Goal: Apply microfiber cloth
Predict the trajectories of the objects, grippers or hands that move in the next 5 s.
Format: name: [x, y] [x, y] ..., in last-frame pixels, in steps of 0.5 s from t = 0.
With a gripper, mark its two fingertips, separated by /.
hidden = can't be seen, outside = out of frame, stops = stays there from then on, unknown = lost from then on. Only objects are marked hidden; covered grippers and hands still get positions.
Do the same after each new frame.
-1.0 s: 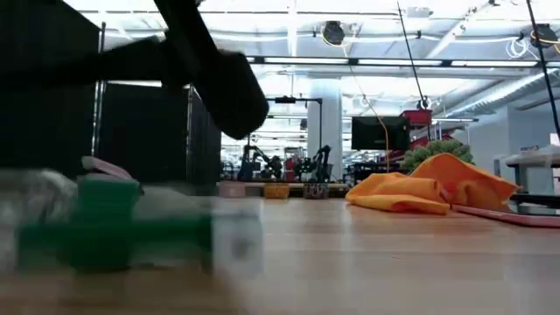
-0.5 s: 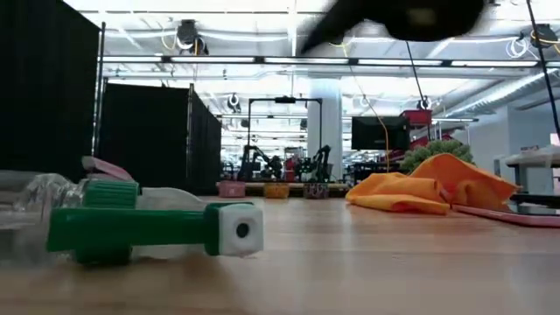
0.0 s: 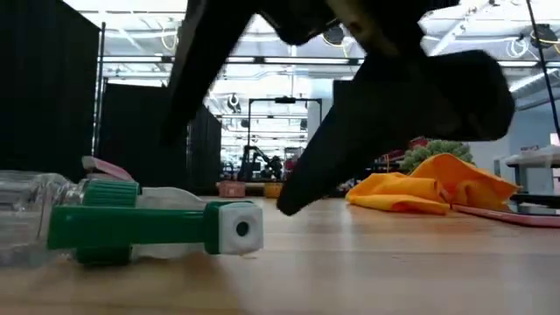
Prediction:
clear spray bottle with green nozzle: [83, 221] [86, 212] [82, 187] [54, 103] [26, 19] [50, 102] [40, 125] [26, 129] [17, 131] stops
right gripper: [165, 144]/[283, 212] [133, 167]/[258, 231] [107, 186]/[238, 246] outside outside outside outside outside outside outside outside

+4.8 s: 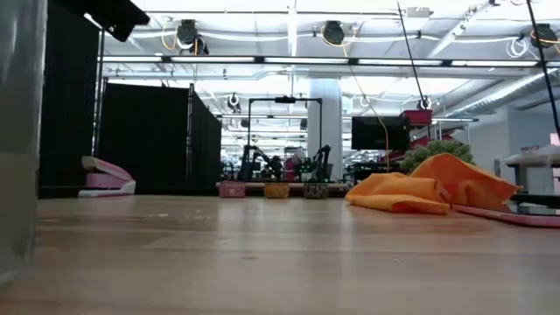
left gripper: [149, 19]/[123, 40] [164, 20]/[132, 44] [180, 24]/[143, 50] [200, 42]/[155, 69] [201, 43]/[157, 71] [203, 45]/[158, 72] [190, 47]/[152, 78] [163, 62]/[127, 96] [149, 71]/[111, 106] [146, 74]/[108, 109] [144, 75]/[108, 110]
right gripper: outside outside [385, 38]/[388, 62] [416, 62]/[455, 110] [429, 66]/[463, 112] [442, 70]/[472, 114] stops

